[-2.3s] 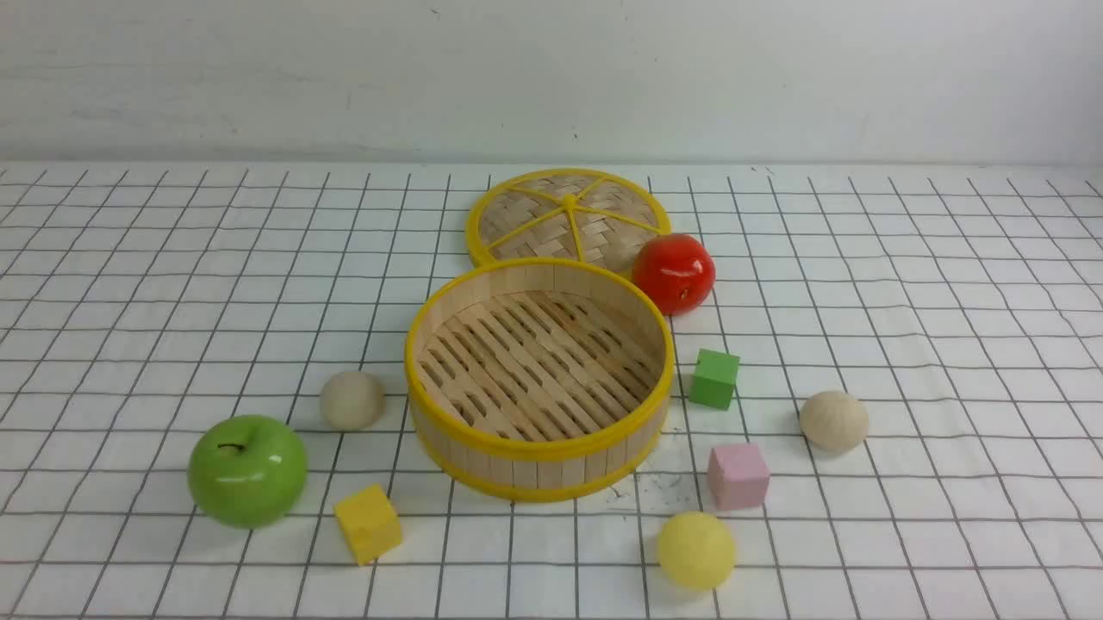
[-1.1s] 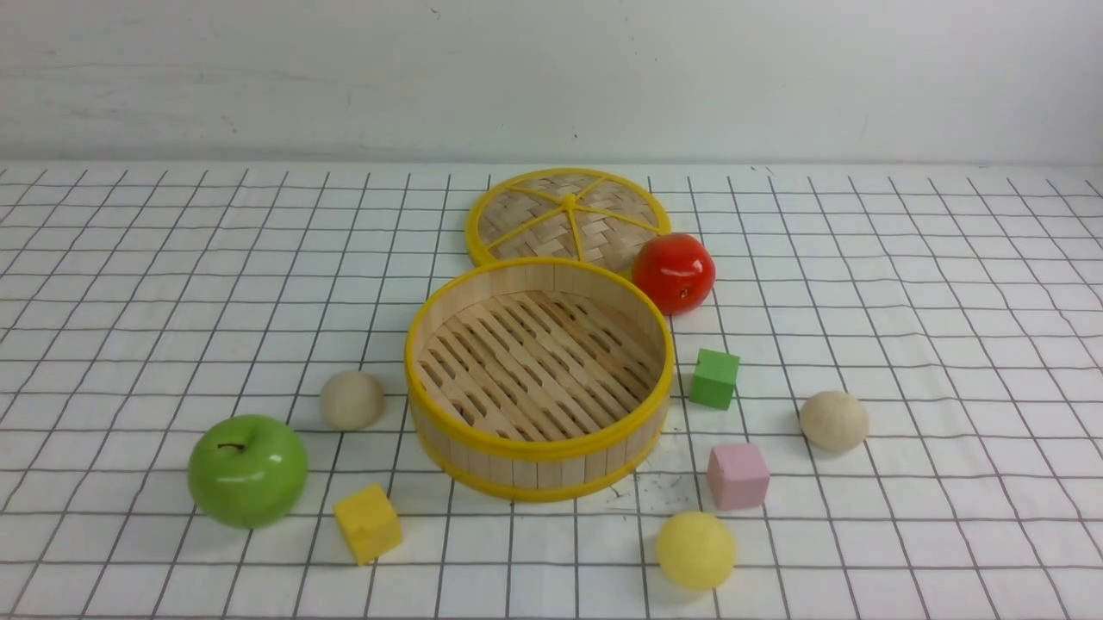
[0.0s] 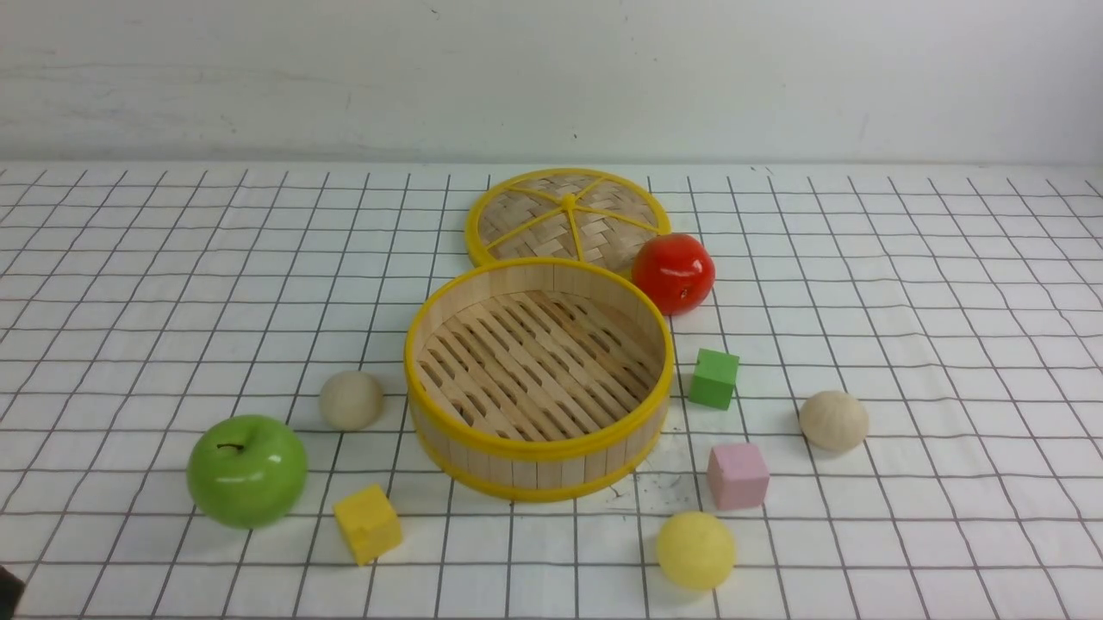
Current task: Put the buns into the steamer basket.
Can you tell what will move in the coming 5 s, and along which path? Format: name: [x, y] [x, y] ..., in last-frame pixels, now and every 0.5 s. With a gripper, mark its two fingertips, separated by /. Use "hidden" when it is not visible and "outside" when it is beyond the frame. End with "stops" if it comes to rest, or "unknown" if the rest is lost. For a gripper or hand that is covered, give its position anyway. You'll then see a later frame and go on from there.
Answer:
white bun: [352, 400] [352, 400] [352, 400] [352, 400] [352, 400] [352, 400] [353, 402] [365, 356] [426, 300] [451, 347] [457, 356]
robot's left gripper: outside outside outside/[18, 399] [180, 352]/[218, 338] [338, 337]/[371, 337] [354, 356]/[383, 358] [359, 375]/[385, 377] [370, 354]/[370, 354] [449, 257]/[449, 257] [463, 323]/[474, 323] [392, 163]/[440, 160]

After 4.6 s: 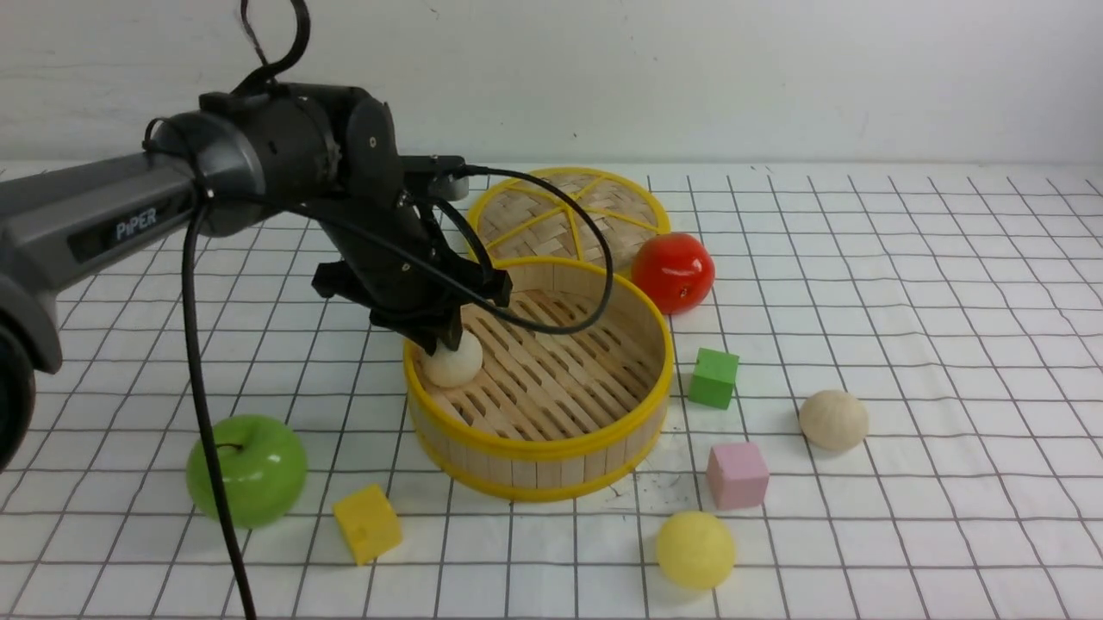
robot's left gripper: [459, 323]/[477, 323] [326, 85]/[381, 81] outside outside outside outside outside outside outside stops

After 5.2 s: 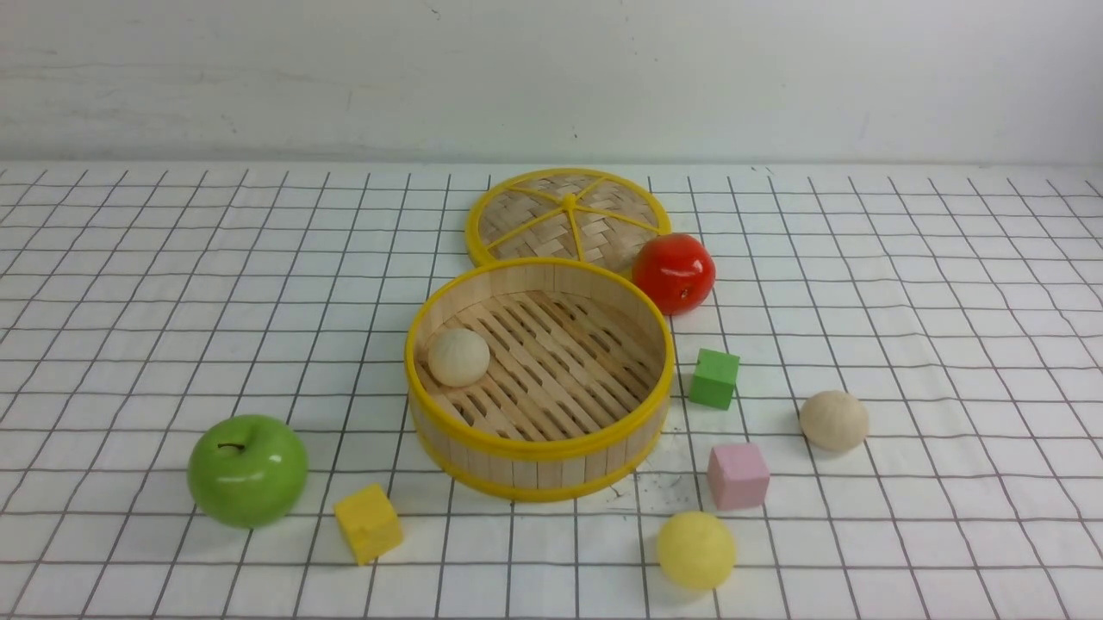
white bun: [834, 420] [834, 420] [834, 420] [834, 420] [834, 420] [834, 420] [834, 420] [834, 421] [834, 422] [829, 387] [809, 298]
robot's right gripper: outside outside outside outside [1068, 297]/outside [959, 377]/[1001, 376] [907, 333]/[947, 336] [826, 385]/[859, 392] [824, 408]/[856, 410] [839, 408]/[841, 408] [816, 280]/[819, 280]

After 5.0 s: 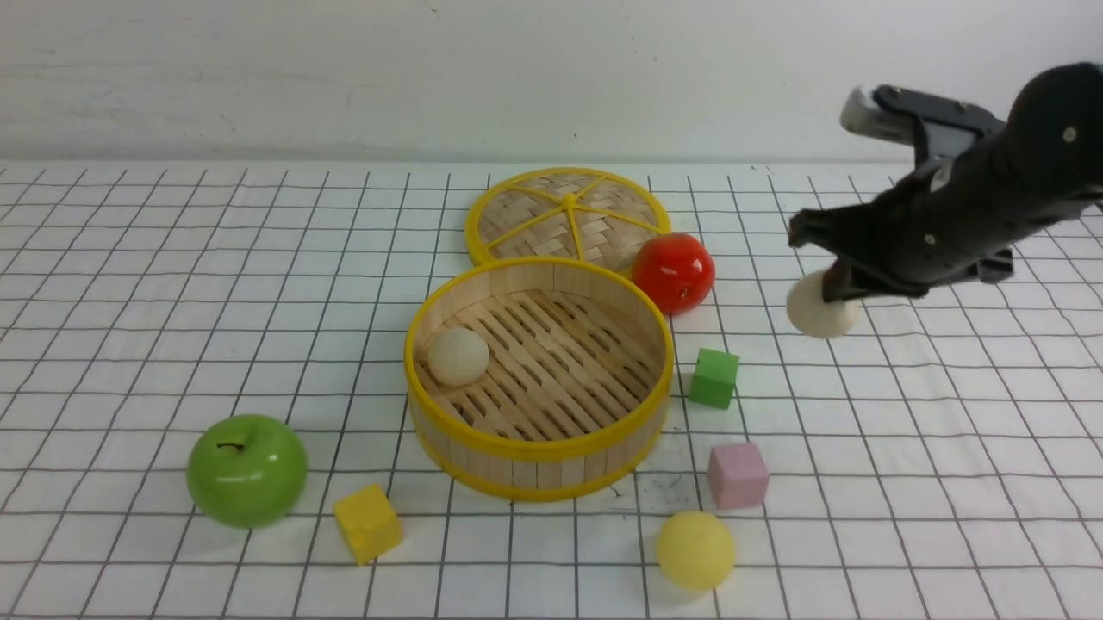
white bun: [822, 305] [677, 260] [649, 320] [628, 334] [610, 333] [618, 342] stops
robot's right gripper: [826, 289]/[829, 289] [660, 237]/[662, 237] [633, 318]/[637, 318] [623, 325]/[629, 326] [615, 316]/[625, 317] [622, 308]/[665, 307] [731, 239]/[786, 238] [817, 387]/[876, 384] [818, 436]/[877, 436] [806, 447]/[864, 447] [792, 444]/[848, 439]

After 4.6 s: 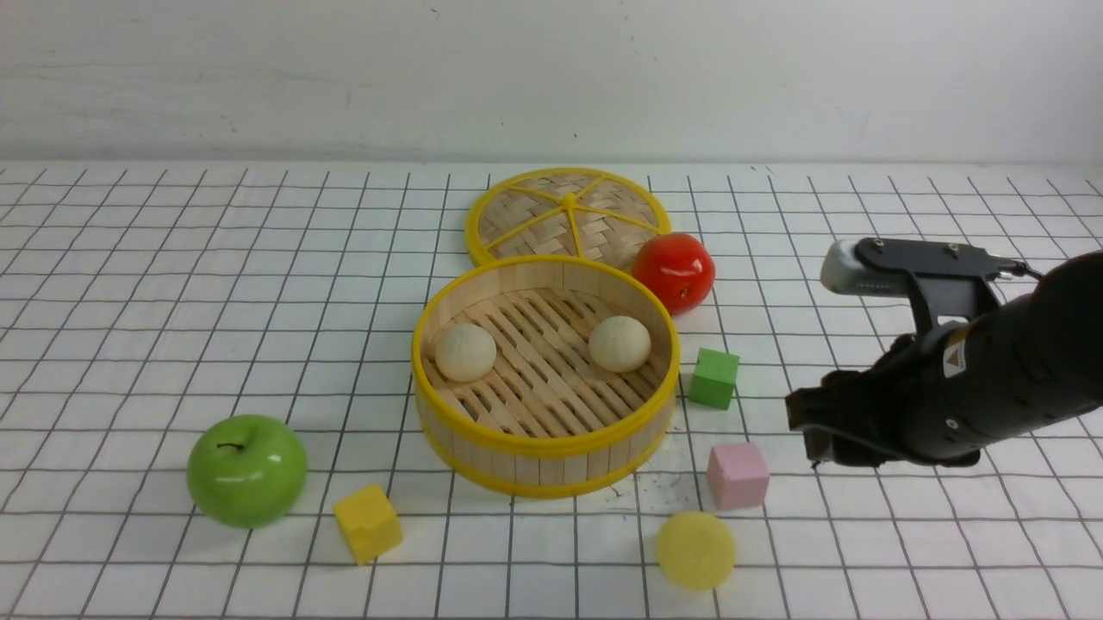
yellow bun: [695, 549] [695, 549] [695, 549] [695, 550] [693, 552] [659, 471] [578, 362] [559, 365] [558, 396] stops
robot's right gripper: [806, 446]/[863, 445] [776, 457]/[830, 455] [681, 519]/[726, 509] [680, 534]/[702, 528] [690, 534]/[691, 533] [668, 458]/[669, 458] [584, 310]/[585, 310] [558, 383]/[563, 383] [536, 384]/[588, 380] [628, 326]/[698, 315] [890, 295]/[895, 295]

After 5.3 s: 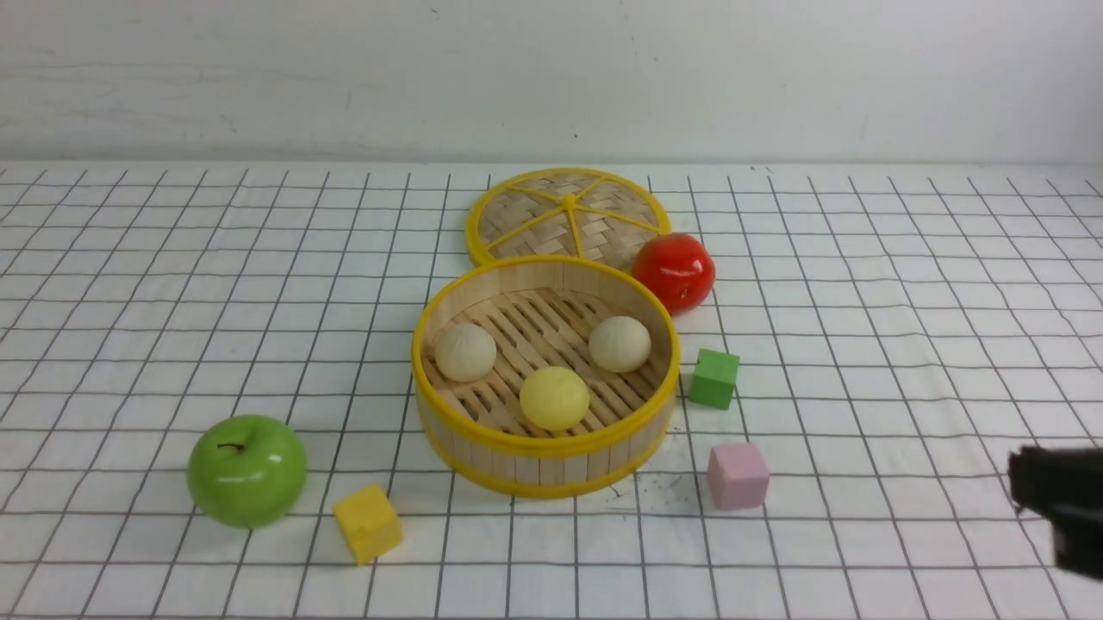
robot's right gripper: [1014, 474]/[1014, 474] outside outside outside outside outside outside outside outside outside outside

